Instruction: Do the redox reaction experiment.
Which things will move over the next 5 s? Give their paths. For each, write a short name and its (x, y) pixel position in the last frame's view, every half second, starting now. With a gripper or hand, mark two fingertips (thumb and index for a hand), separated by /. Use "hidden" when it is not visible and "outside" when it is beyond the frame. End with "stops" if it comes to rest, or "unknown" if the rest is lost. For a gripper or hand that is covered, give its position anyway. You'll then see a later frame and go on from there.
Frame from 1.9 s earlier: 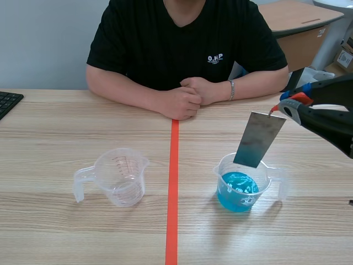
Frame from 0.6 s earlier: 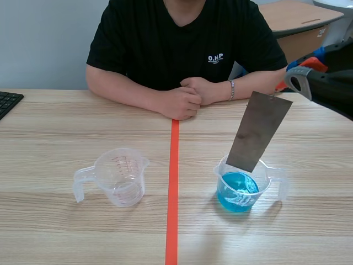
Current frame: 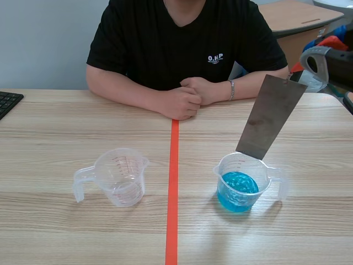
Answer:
robot's left gripper: outside outside (81, 158)/(81, 158) (131, 124)/(131, 124) (170, 133)/(170, 133) (205, 133)/(205, 133) (224, 131)/(224, 131) (219, 138)/(219, 138) (219, 138)/(219, 138) (219, 138)/(219, 138) (192, 126)/(192, 126)

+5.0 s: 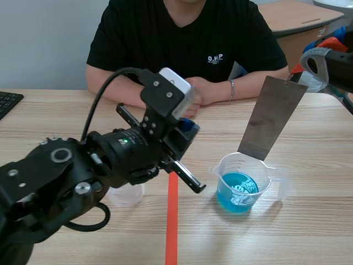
metal plate with red clip: (274, 111) (274, 111) (274, 111) (266, 104) (225, 102) (173, 103) (127, 113) (104, 122) (110, 126) (117, 138) (116, 149)
robot's left gripper: (192, 126)/(192, 126) (68, 148)/(68, 148) outside outside outside outside outside outside outside outside outside
robot's right gripper: (308, 62)/(309, 60) (308, 62)/(309, 60) (308, 62)/(309, 60) (305, 55)/(306, 53) (258, 49)/(259, 47) (189, 43)/(189, 41) (125, 58)/(126, 56) (89, 79)/(90, 77) (103, 86)/(104, 84) (108, 98)/(109, 96) (111, 121)/(111, 119)

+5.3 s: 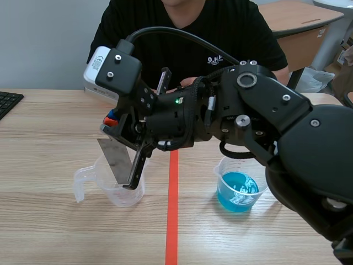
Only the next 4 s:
metal plate with red clip: (116, 155) (109, 180) (106, 190) stops
hand on the left: (195, 92)/(200, 102) (195, 92)/(200, 102) (195, 92)/(200, 102) (195, 92)/(200, 102) (195, 92)/(200, 102) (195, 92)/(200, 102) (195, 92)/(200, 102) (154, 95)/(156, 103) (51, 102)/(45, 108)
robot's left gripper: outside outside outside outside outside outside (2, 103)/(71, 139) (33, 85)/(100, 120) (35, 85)/(102, 118)
robot's right gripper: (106, 130)/(107, 127) (73, 161)/(99, 107) (56, 140)/(98, 84) (150, 108)/(196, 57) (248, 112)/(295, 67) (252, 130)/(300, 83) (242, 136)/(290, 87) stops

